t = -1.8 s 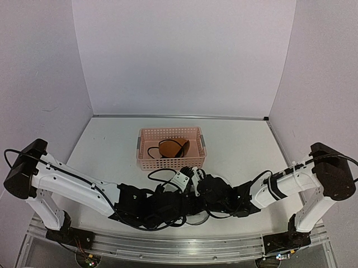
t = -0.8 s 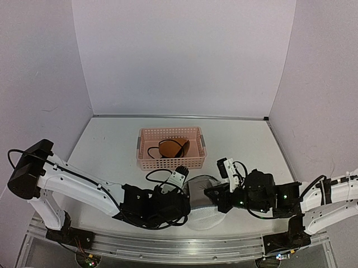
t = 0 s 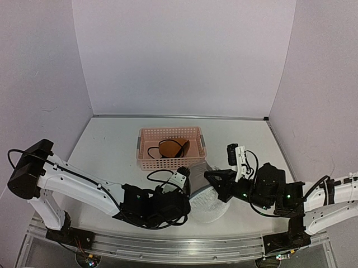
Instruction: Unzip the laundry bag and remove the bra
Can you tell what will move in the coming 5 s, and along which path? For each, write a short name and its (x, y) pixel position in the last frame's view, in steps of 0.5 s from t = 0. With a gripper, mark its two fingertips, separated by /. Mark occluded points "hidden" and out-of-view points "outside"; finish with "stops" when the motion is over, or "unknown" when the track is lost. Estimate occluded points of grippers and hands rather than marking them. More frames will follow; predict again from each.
white mesh laundry bag: (206, 198) (204, 191) (205, 189) (212, 181) (203, 183) (196, 203) (190, 223) (186, 234) (186, 231) (183, 226) (175, 211)
grey bra: (203, 184) (201, 175) (203, 172) (207, 162) (200, 167) (196, 194) (192, 221) (190, 236) (191, 234) (188, 224) (182, 199)
robot's left gripper: (180, 192)/(180, 192) (176, 186)/(176, 186) (176, 184)/(176, 184) (190, 184)/(191, 185) (167, 166)/(177, 169) (148, 158)/(163, 162) (162, 159)/(175, 169) (177, 194)/(184, 206) (176, 205)/(182, 214) (177, 210)/(177, 210) (170, 192)/(170, 192)
robot's right gripper: (206, 173)/(206, 173) (209, 164)/(209, 164) (215, 162)/(215, 162) (215, 147)/(215, 147) (214, 156)/(214, 156) (204, 184)/(204, 184) (191, 219)/(191, 219) (190, 226)/(190, 226) (191, 227)/(191, 227) (193, 222)/(193, 222) (191, 197)/(191, 197)

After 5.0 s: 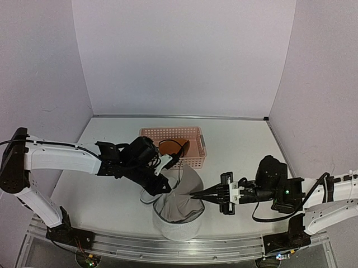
white mesh laundry bag: (175, 209) (169, 201) (163, 196) (158, 193) (153, 189) (150, 189) (149, 190) stops
grey bra: (181, 197) (181, 175) (177, 148) (171, 118) (164, 90) (149, 104) (159, 134) (164, 140) (156, 142) stops
robot's left gripper: (170, 191)/(170, 191) (163, 182)/(163, 182) (153, 177)/(153, 177) (149, 180)/(149, 180) (142, 173)/(142, 173) (138, 173)/(138, 173) (137, 173)/(137, 173) (139, 175)/(139, 175) (139, 176)/(139, 176) (139, 175)/(139, 175) (141, 177)/(141, 177)
robot's right gripper: (191, 196)/(191, 196) (192, 165)/(192, 165) (196, 124)/(196, 124) (189, 86)/(189, 86) (169, 63)/(169, 63) (149, 83)/(149, 83) (166, 118)/(166, 118) (176, 132)/(176, 132) (164, 127)/(167, 123) (164, 135)/(169, 127) (182, 126)/(193, 117)

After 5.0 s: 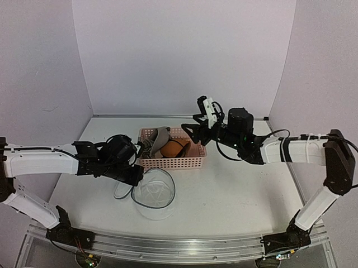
white mesh laundry bag: (149, 193) (166, 199) stops
robot's left gripper: (141, 177)/(141, 177) (161, 183)/(161, 183) (164, 180)/(170, 182) (142, 166)/(159, 167) (120, 189)/(137, 182) (125, 203)/(134, 189) (133, 205)/(138, 189) (136, 207)/(140, 190) (140, 203)/(142, 188) (141, 199)/(142, 190) (140, 195)/(140, 195)
robot's right gripper: (182, 126)/(193, 117) (204, 147)/(218, 139) (208, 172)/(220, 167) (202, 174)/(215, 169) (192, 177)/(208, 172) (191, 178)/(207, 172) (191, 178)/(207, 172) (195, 181)/(211, 174) (198, 181)/(214, 175) stops

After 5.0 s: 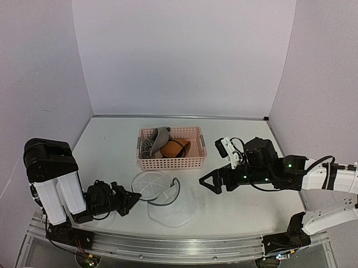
white mesh laundry bag: (166, 199) (163, 200) (161, 198) (160, 196) (159, 189) (168, 193) (173, 202) (174, 201) (174, 199) stops
robot's left gripper: (140, 195)/(140, 195) (136, 195)/(136, 195) (133, 189)/(133, 189) (132, 186)/(132, 186) (133, 176)/(133, 176) (150, 181)/(151, 181) (159, 195)/(159, 195) (156, 188)/(156, 189) (156, 183)/(156, 184) stops
robot's right gripper: (200, 181)/(216, 174) (200, 182)/(216, 175) (198, 185)/(214, 178) (198, 189)/(214, 182) (192, 206)/(205, 198) (182, 210)/(190, 207) (184, 207)/(189, 205) (183, 212)/(192, 207) (179, 211)/(192, 206) (171, 202)/(182, 201) (182, 201)/(183, 201)

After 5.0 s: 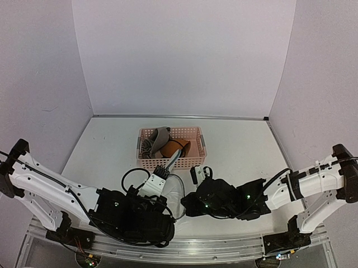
white mesh laundry bag: (174, 198) (176, 189) (178, 183) (179, 184) (180, 184) (180, 187) (180, 189) stops
robot's left gripper: (155, 183)/(155, 183) (154, 181)/(155, 182) (166, 189)/(166, 189) (162, 184)/(170, 193) (154, 173)/(173, 189) (153, 174)/(177, 195) (145, 161)/(171, 178) (146, 158)/(169, 170) (140, 162)/(160, 169) (129, 165)/(150, 169) (130, 167)/(151, 172)
robot's right gripper: (182, 201)/(183, 201) (194, 175)/(194, 175) (190, 172)/(190, 172) (192, 179)/(192, 179) (195, 176)/(195, 176) (195, 175)/(196, 175) (193, 175)/(199, 173) (194, 164)/(200, 163) (172, 178)/(176, 177) (180, 182)/(184, 182) (192, 190)/(195, 190)

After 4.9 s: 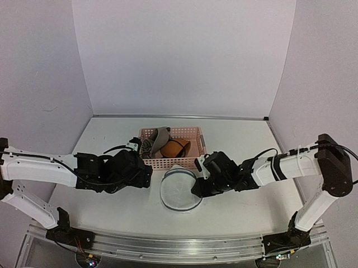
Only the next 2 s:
robot's left gripper: (130, 167)/(151, 171) (131, 167)/(153, 172) (125, 157)/(148, 160) (100, 145)/(121, 141) (84, 163)/(101, 153)
robot's right gripper: (192, 191)/(195, 191) (187, 184)/(195, 183) (195, 155)/(216, 152) (243, 143)/(263, 145) (259, 148)/(277, 155)

